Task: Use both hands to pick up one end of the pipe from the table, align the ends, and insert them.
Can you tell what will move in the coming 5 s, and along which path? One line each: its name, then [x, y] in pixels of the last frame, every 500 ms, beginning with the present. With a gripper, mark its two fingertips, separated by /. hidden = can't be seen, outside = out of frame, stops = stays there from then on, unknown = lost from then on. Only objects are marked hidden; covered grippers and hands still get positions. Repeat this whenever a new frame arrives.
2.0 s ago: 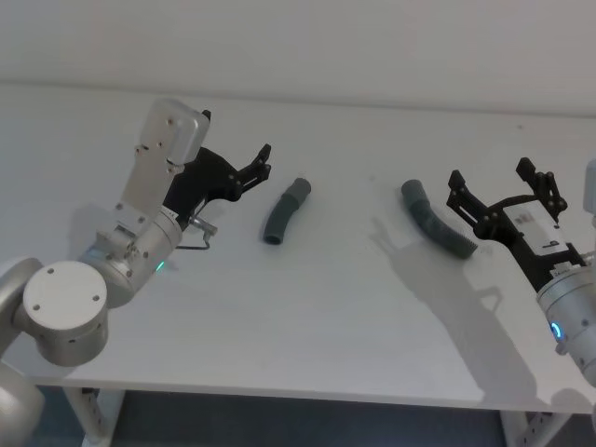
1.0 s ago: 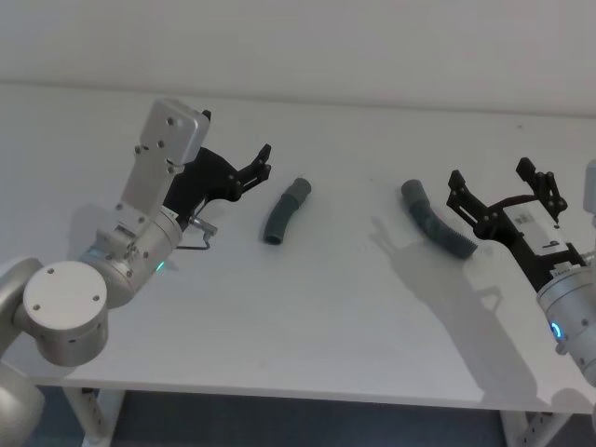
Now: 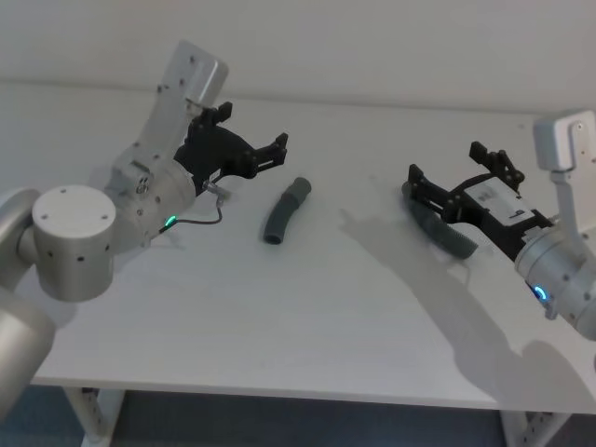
left gripper: [228, 104]/[284, 135] [242, 133]/[294, 160] [251, 152]/[300, 180] [257, 165]/[303, 193] [256, 169]/[302, 197] [257, 172]/[303, 200] [263, 170]/[308, 199] [269, 169]/[313, 199] [273, 171]/[317, 201] [271, 183]/[314, 211] [270, 187]/[311, 212]
right gripper: [413, 167]/[476, 144] [392, 172]/[451, 150] [383, 182]/[440, 160] [382, 189]/[437, 168] [392, 193]/[447, 172] [400, 197]/[455, 178] [403, 204]/[457, 186] [406, 211]/[460, 194] [407, 217]/[461, 202] [405, 221]/[457, 206] [410, 223]/[450, 209]

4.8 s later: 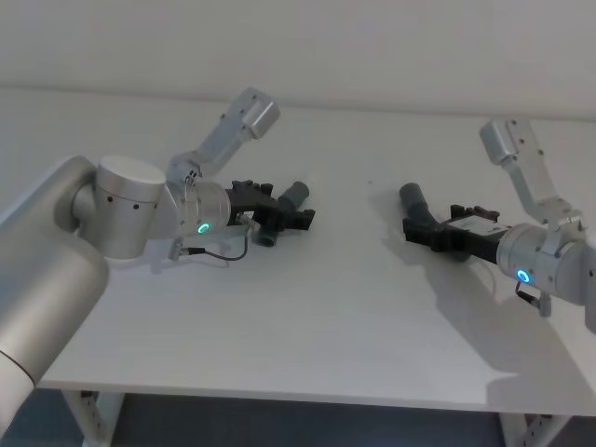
left gripper: [270, 186]/[312, 212] [271, 188]/[310, 212] [272, 189]/[308, 211] [273, 191]/[306, 211] [274, 192]/[304, 210] [276, 193]/[302, 209] stops
right gripper: [406, 222]/[454, 208] [416, 224]/[443, 211] [421, 224]/[441, 213] [425, 224]/[438, 214] [415, 224]/[443, 212] [405, 223]/[453, 210] [402, 223]/[455, 208] [404, 229]/[454, 214] [407, 235]/[452, 221] [411, 236]/[448, 224] [417, 235]/[445, 226]

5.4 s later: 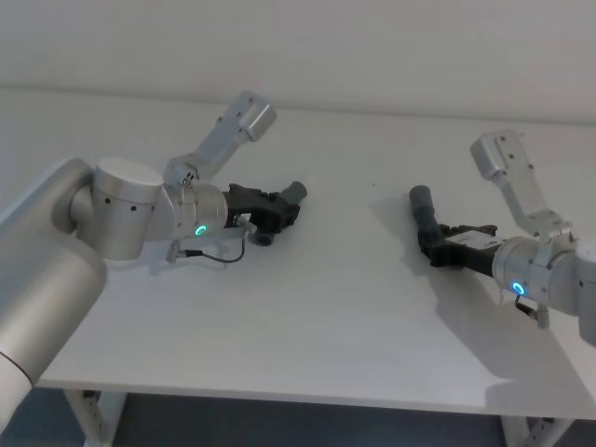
short gray corrugated pipe: [277, 213] [272, 198] [269, 156] [276, 114] [281, 91] [290, 74] [310, 77] [320, 86] [323, 89] stops
long gray corrugated pipe: [435, 231] [445, 205] [466, 165] [481, 129] [482, 111] [481, 97] [478, 106] [477, 120] [471, 129] [467, 132] [470, 128]
left gripper: [279, 196]/[298, 208] [277, 180]/[294, 196] [277, 137]/[291, 158] [284, 98]/[293, 121] [293, 76]/[296, 100] [305, 58]/[304, 84] [328, 61]/[325, 90] [339, 70]/[333, 101] [342, 73]/[335, 103] stops
right gripper: [421, 235]/[441, 227] [434, 209]/[455, 201] [453, 174]/[475, 164] [468, 143]/[490, 129] [469, 126]/[490, 107] [468, 115]/[489, 92] [465, 126]/[485, 102] [473, 139]/[489, 114] [470, 145]/[481, 120] [469, 146]/[476, 120] [474, 140]/[479, 114]

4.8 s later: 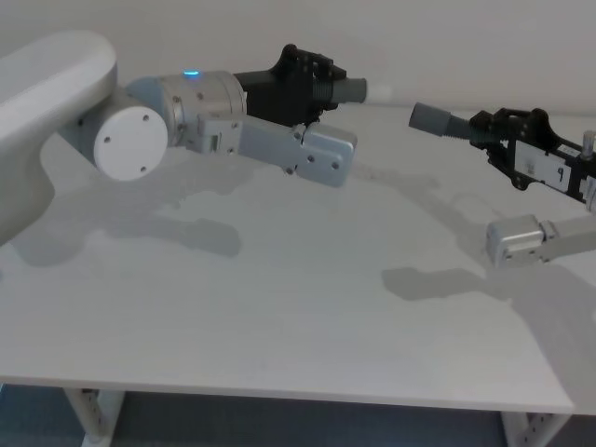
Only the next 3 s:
long gray corrugated pipe: [468, 129] [472, 126] [463, 116] [453, 107] [444, 104] [440, 102] [439, 102]
right gripper: [472, 142]/[478, 115] [476, 138]/[481, 111] [467, 129]/[472, 102] [459, 121]/[463, 93] [450, 117]/[453, 89] [444, 116]/[448, 89] [442, 116]/[447, 88]

